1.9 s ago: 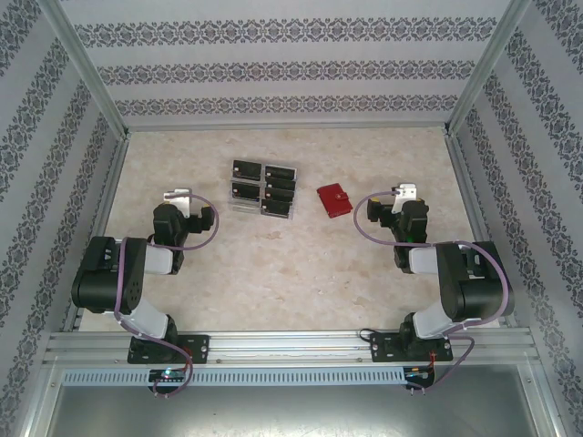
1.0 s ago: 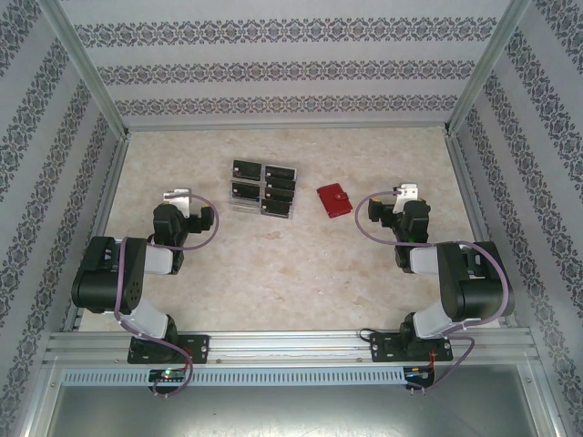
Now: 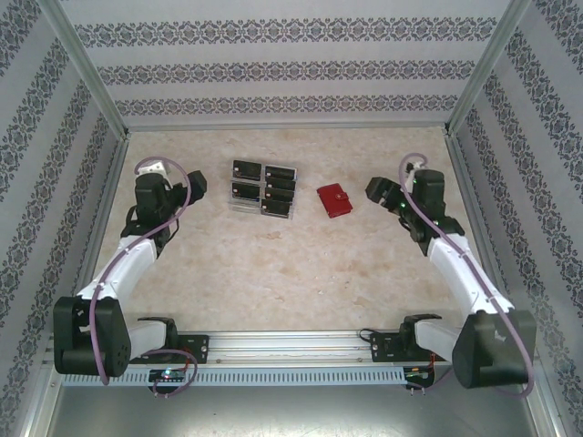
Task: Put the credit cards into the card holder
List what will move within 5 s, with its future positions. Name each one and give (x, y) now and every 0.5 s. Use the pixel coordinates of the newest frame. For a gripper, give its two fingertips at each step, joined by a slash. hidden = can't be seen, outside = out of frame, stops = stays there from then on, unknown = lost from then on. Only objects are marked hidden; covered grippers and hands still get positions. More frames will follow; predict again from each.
red card holder: (334, 200) (334, 200) (334, 200) (335, 200) (335, 200) (335, 200) (335, 200) (332, 203) (328, 209) (323, 214) (303, 235)
robot's left gripper: (170, 187)/(198, 176) (199, 194)/(224, 180) (208, 190)/(231, 175) (210, 192)/(232, 178) (211, 192)/(233, 177) (211, 192)/(233, 177) (212, 193)/(233, 178) (212, 193)/(234, 178) (213, 194)/(235, 179) (231, 199)/(253, 186) (262, 229)/(281, 220)
robot's right gripper: (372, 184)/(393, 194) (333, 188)/(352, 189) (337, 195)/(352, 193) (335, 196)/(348, 194) (339, 196)/(345, 195) (335, 198)/(347, 196) (334, 197)/(346, 195) (338, 199)/(345, 198) (344, 198)/(344, 198) (336, 206)/(336, 206) (308, 235)/(308, 235)

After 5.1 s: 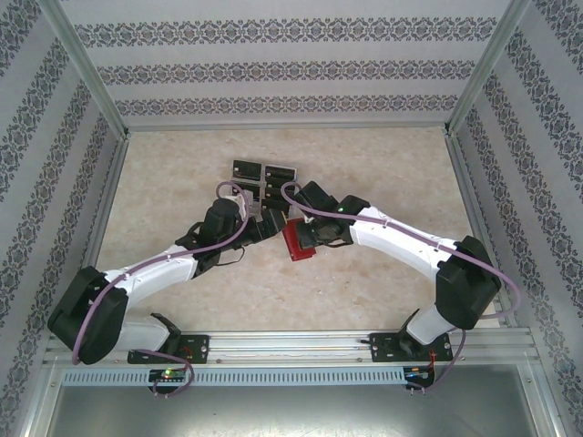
red card holder: (298, 239) (297, 237) (297, 237) (302, 237) (302, 236) (295, 256) (301, 247) (296, 250) (291, 253) (289, 250) (306, 248)
robot's left gripper: (266, 227)/(285, 219) (278, 230)/(292, 224) (285, 224)/(286, 224) (291, 221)/(292, 221) (290, 220)/(294, 219) (264, 226)/(279, 223) (252, 238)/(271, 234) (252, 244)/(272, 240) (242, 235)/(265, 229) (235, 234)/(258, 228) (235, 236)/(259, 231)
robot's right gripper: (306, 237)/(307, 237) (303, 235)/(304, 235) (320, 232)/(321, 232) (316, 232)/(322, 232) (321, 230)/(321, 230) (302, 241)/(302, 241) (318, 241)/(318, 241) (349, 238)/(349, 239) (303, 248)/(304, 249) (305, 245)/(306, 246) (344, 258)/(345, 258)

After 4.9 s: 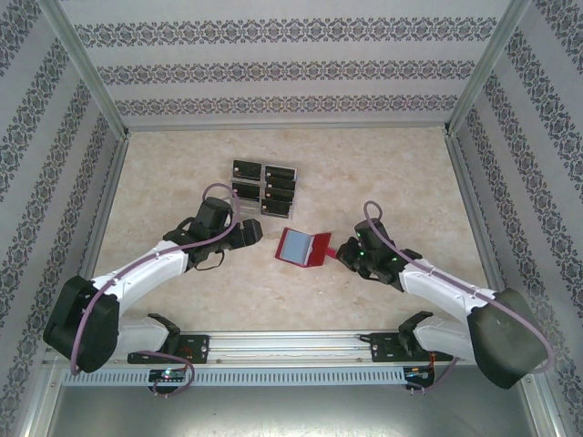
red card holder: (303, 248) (316, 250) (314, 250) (314, 250) (314, 248) (313, 247) (312, 246) (313, 244) (314, 243) (315, 243) (303, 240)
robot's left gripper: (234, 236)/(258, 231) (249, 237)/(273, 232) (256, 235)/(280, 231) (258, 231)/(283, 226) (266, 231)/(291, 228) (277, 239)/(298, 236) (290, 234)/(301, 231) (292, 234)/(300, 232) (294, 231)/(299, 230) (297, 231)/(297, 231) (286, 229)/(286, 229)
robot's right gripper: (339, 254)/(339, 255) (347, 260)/(358, 267) (339, 248)/(349, 253) (323, 250)/(326, 251) (334, 257)/(335, 258) (333, 254)/(333, 254) (333, 254)/(333, 255) (333, 254)/(333, 254) (333, 254)/(333, 254) (333, 254)/(333, 254) (322, 252)/(332, 256)

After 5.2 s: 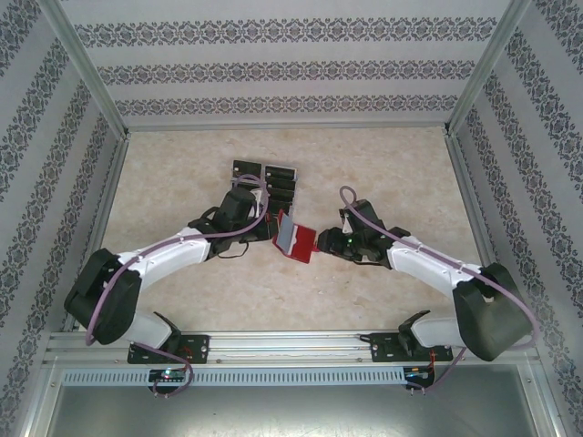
red card holder: (295, 239) (309, 258) (305, 254) (302, 251) (299, 251) (296, 254) (293, 254) (293, 256) (294, 258) stops
robot's left gripper: (277, 226)/(278, 226) (292, 246)/(292, 246) (298, 249)/(298, 249) (288, 240)/(288, 240) (289, 240)/(290, 240) (294, 243)/(294, 243) (276, 251)/(277, 251) (272, 253)/(272, 253) (271, 254)/(271, 254) (270, 256)/(270, 256) (264, 259)/(269, 259)
robot's right gripper: (320, 244)/(331, 249) (322, 249)/(334, 253) (332, 253)/(342, 256) (316, 267)/(319, 268) (319, 263)/(321, 263) (319, 263)/(321, 263) (316, 248)/(324, 250) (299, 253)/(312, 255) (297, 253)/(310, 255) (292, 253)/(305, 255) (278, 254)/(291, 257)

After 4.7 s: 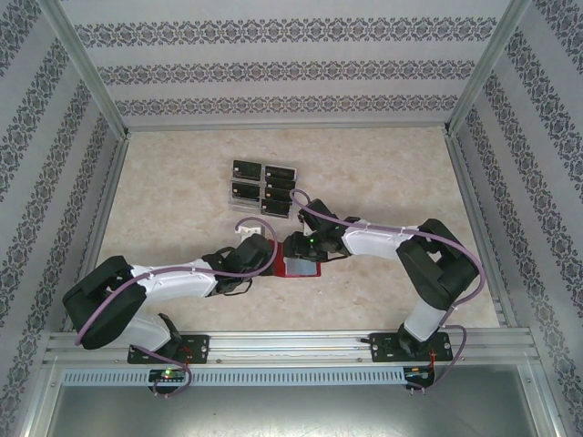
red card holder: (293, 259) (288, 261) (284, 262) (284, 262) (284, 262) (283, 263) (282, 264) (273, 265) stops
robot's left gripper: (269, 257)/(269, 257) (254, 263)/(270, 261) (235, 257)/(262, 253) (216, 251)/(243, 239) (216, 248)/(243, 236) (219, 246)/(246, 235) (219, 246)/(246, 235) stops
robot's right gripper: (285, 253)/(299, 256) (276, 254)/(289, 258) (271, 254)/(284, 257) (260, 265)/(274, 266) (253, 268)/(268, 266) (283, 256)/(299, 255) (283, 263)/(298, 262) (262, 276)/(277, 274) (249, 276)/(264, 273) (274, 270)/(290, 270) (276, 270)/(291, 270)

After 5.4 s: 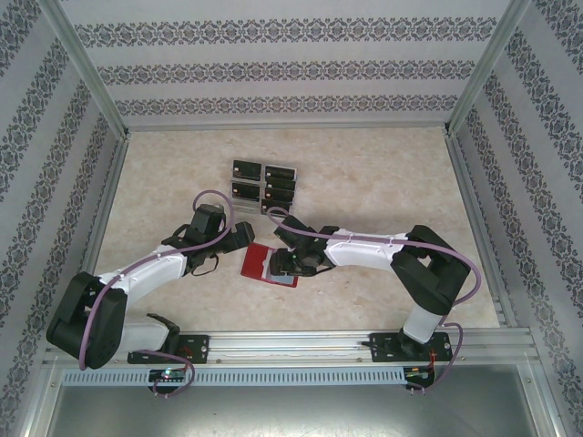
red card holder: (271, 265) (266, 264) (261, 262) stops
robot's left gripper: (221, 242)/(249, 233) (222, 242)/(249, 233) (216, 238)/(243, 228) (209, 238)/(237, 227) (212, 258)/(237, 251) (216, 263)/(235, 258) (216, 264)/(233, 259) (216, 263)/(233, 259) (216, 264)/(234, 258) (201, 258)/(225, 249) (208, 231)/(236, 220)
robot's right gripper: (276, 270)/(292, 271) (265, 267)/(281, 270) (257, 263)/(273, 266) (249, 258)/(264, 261) (263, 260)/(279, 262) (265, 263)/(281, 265) (259, 260)/(274, 262) (250, 254)/(265, 256) (243, 250)/(258, 253) (250, 251)/(265, 254) (297, 207)/(312, 211)

